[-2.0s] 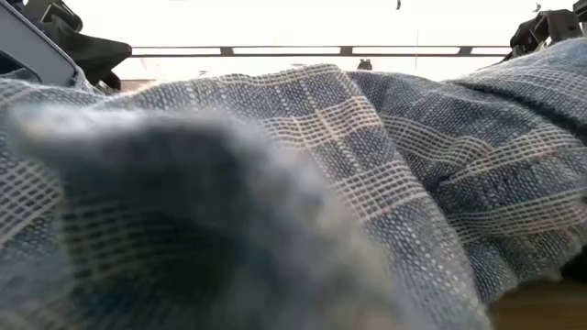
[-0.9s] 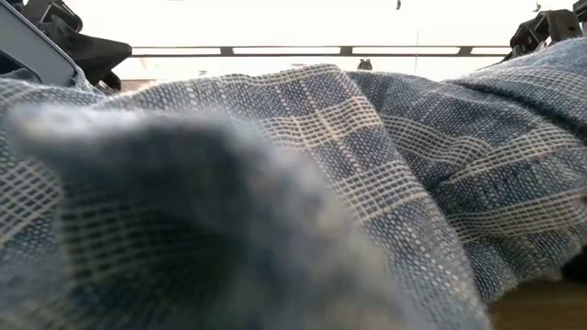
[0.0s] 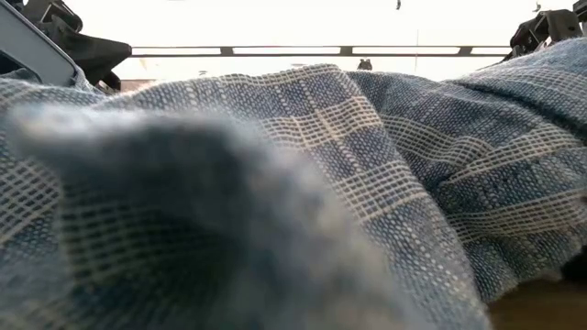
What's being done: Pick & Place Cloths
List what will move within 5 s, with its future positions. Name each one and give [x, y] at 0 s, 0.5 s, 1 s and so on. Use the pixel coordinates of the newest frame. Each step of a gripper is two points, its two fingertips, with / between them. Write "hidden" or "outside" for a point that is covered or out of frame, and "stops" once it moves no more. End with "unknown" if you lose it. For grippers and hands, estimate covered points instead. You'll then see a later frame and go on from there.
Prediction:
blue plaid garment: [289, 192] [289, 192] [289, 192] [289, 192] [289, 192] [290, 192] [293, 194] [293, 200] [293, 206] [258, 176] [199, 120]
robot's right gripper: [452, 85]/[452, 85] [452, 79]/[452, 79] [448, 79]/[448, 79] [446, 63]/[446, 63] [363, 48]/[362, 55] [278, 51]/[284, 84] [237, 182]/[252, 186] [247, 240]/[254, 233] [250, 195]/[251, 195] [265, 2]/[266, 3] outside

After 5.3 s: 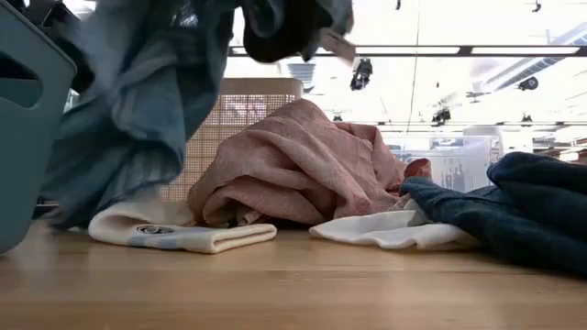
blue plaid garment: [163, 87] [213, 60] [210, 76] [208, 93] [206, 104] [207, 107] [209, 108] [220, 115] [234, 124] [234, 154] hidden
robot's right gripper: outside outside [258, 27]/[259, 28] [229, 83]/[234, 86] [242, 45]/[254, 55] [233, 58]/[240, 68] [245, 78]/[248, 78] [240, 51]/[240, 51] [269, 68]/[269, 68] [267, 99]/[270, 100] [254, 83]/[266, 86]

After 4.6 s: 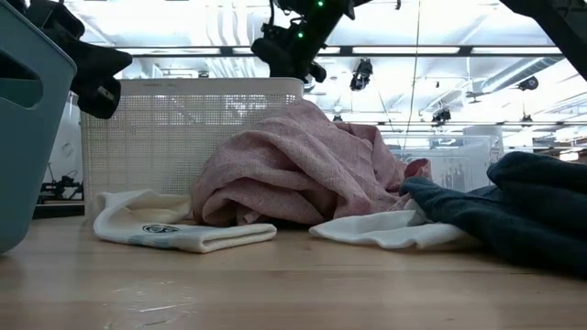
pink garment: [303, 171] [303, 171] [303, 171] [303, 173] [303, 179] [303, 185] [281, 164] [253, 127] [260, 80] [289, 53] [293, 38]
robot's right gripper: [266, 99]/[271, 100] [251, 77]/[264, 81] [248, 32]/[258, 42] [284, 100]/[294, 99] [298, 185]/[309, 171] [306, 208]/[310, 205] [265, 158]/[265, 158] [247, 68]/[248, 68] outside outside outside

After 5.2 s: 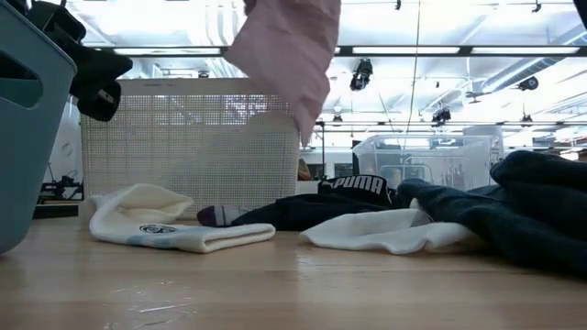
pink garment: [289, 32] [268, 36] [246, 40] [225, 44] [236, 86] [238, 120] [230, 134] [225, 145] stops
robot's right gripper: outside outside outside outside [245, 47]/[246, 47] [234, 81]/[235, 81] [223, 87]/[232, 93] [225, 44]/[240, 59] [230, 16]/[242, 33] outside/[243, 8] outside

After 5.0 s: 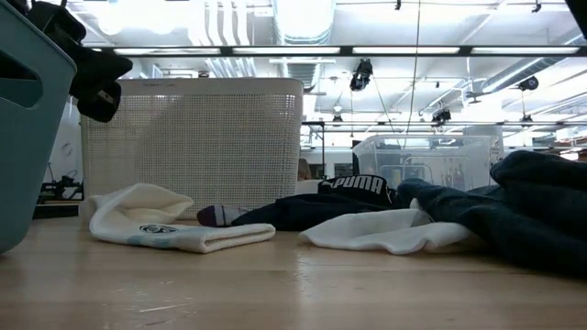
dark blue denim garment: [521, 212] [521, 212] [521, 212] [521, 212] [521, 213] [518, 215] [501, 198] [472, 154] [436, 117] [399, 81] [407, 111]
plain white sock: [400, 230] [400, 230] [400, 230] [400, 230] [400, 230] [394, 230] [383, 231] [376, 232] stops
robot's right gripper: outside [369, 13]/[369, 13] [444, 108]/[444, 108] [499, 120]/[499, 120] [542, 194]/[541, 198] [527, 228]/[522, 231] [479, 180]/[479, 180] [416, 48]/[416, 48] outside [385, 14]/[385, 14] [407, 58]/[408, 58]

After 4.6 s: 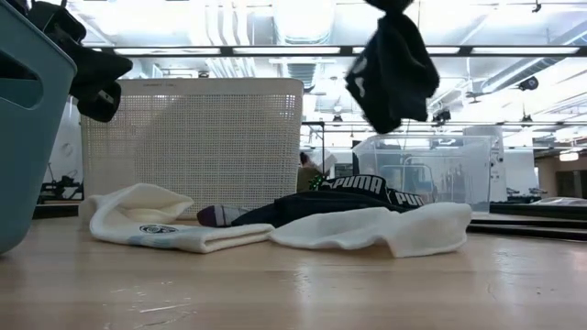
dark blue denim garment: [392, 73] [411, 120] [418, 152] [416, 172] [415, 181] stops
black Puma underwear: [334, 205] [334, 205] [334, 205] [334, 205] [334, 205] [334, 205] [334, 205] [335, 205] [338, 202] [343, 192] [332, 153]
robot's right gripper: [392, 22]/[392, 22] [408, 72]/[408, 71] [406, 121]/[410, 118] [387, 119]/[396, 114] [358, 116]/[361, 116] [363, 159]/[366, 158] [353, 187]/[359, 184] [364, 193]/[369, 191] [365, 195]/[365, 195] [330, 154]/[330, 154] [296, 57]/[297, 57]

